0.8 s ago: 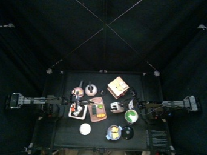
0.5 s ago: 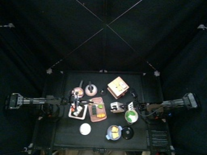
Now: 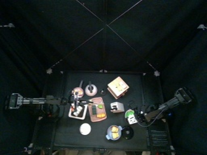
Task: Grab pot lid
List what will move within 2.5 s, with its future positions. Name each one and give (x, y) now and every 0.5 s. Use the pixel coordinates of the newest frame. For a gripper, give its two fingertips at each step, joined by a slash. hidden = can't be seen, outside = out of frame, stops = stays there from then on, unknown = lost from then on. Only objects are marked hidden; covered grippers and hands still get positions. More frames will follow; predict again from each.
robot's right gripper: (125, 121)/(131, 118) (125, 135)/(130, 129) (124, 135)/(129, 129) (125, 135)/(129, 130) (125, 135)/(129, 129) (126, 134)/(129, 130)

